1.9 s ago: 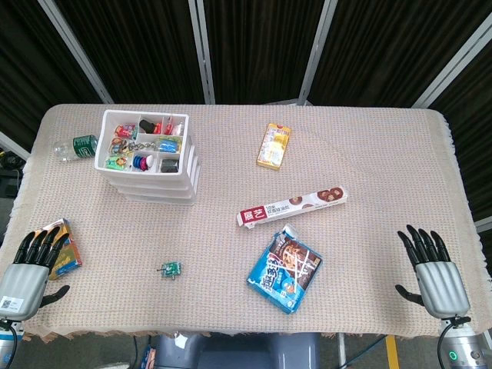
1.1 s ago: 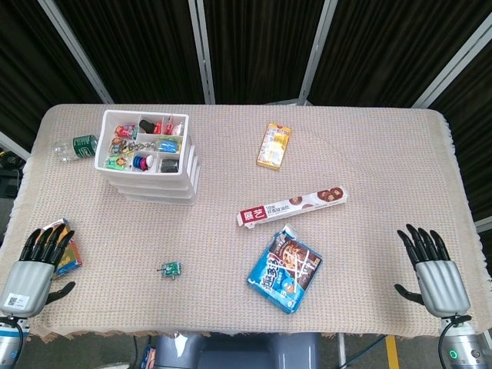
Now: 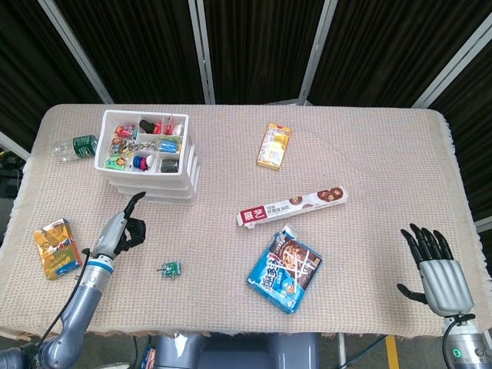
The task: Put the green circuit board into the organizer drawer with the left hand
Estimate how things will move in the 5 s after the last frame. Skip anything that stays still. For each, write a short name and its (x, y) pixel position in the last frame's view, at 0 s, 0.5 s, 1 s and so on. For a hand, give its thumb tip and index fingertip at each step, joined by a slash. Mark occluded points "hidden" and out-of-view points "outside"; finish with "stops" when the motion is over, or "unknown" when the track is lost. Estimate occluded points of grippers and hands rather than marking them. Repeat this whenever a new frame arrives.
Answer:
clear plastic organizer drawer: (147, 165) (147, 165) (148, 168) (146, 179) (145, 181) (145, 181) (145, 181) (144, 188) (143, 196) stops
left hand: (143, 226)/(145, 193) (152, 218)/(153, 185) (159, 218)/(161, 188) (151, 224)/(161, 208) (139, 232)/(151, 221) (123, 230)/(138, 205) (110, 211)/(121, 185) (119, 211)/(126, 206) (116, 220)/(124, 215) (116, 232)/(121, 207) (120, 253)/(123, 202)

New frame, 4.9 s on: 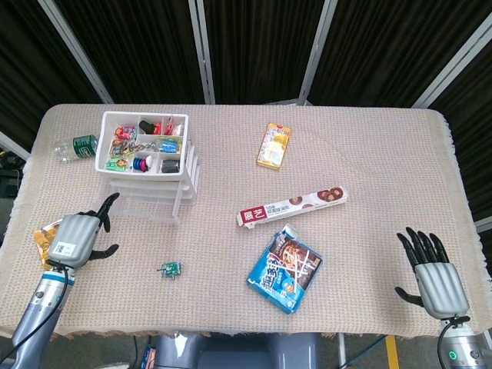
green circuit board: (170, 270) (170, 270) (170, 270) (170, 269) (173, 268) (173, 267) (172, 245) (154, 210) (139, 192) (141, 198) (145, 204)
left hand: (118, 246)/(118, 194) (132, 279)/(143, 235) (157, 288)/(169, 254) (173, 282)/(180, 255) (177, 280)/(183, 258) (178, 279)/(184, 258) (176, 258)/(184, 234) (159, 224)/(164, 199) (145, 205)/(147, 182) (137, 209)/(140, 175) (124, 217)/(133, 180)

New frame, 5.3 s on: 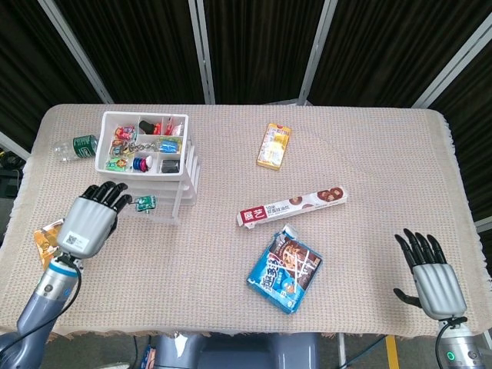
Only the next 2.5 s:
green circuit board: (145, 204) (145, 204) (145, 201) (148, 189) hidden hidden
clear plastic organizer drawer: (141, 195) (141, 195) (141, 192) (144, 181) (147, 165) (147, 165)
left hand: (115, 223)/(130, 198) (122, 244)/(134, 230) (133, 250)/(144, 231) (148, 228)/(158, 210) (138, 204)/(146, 185) (129, 219)/(136, 198)

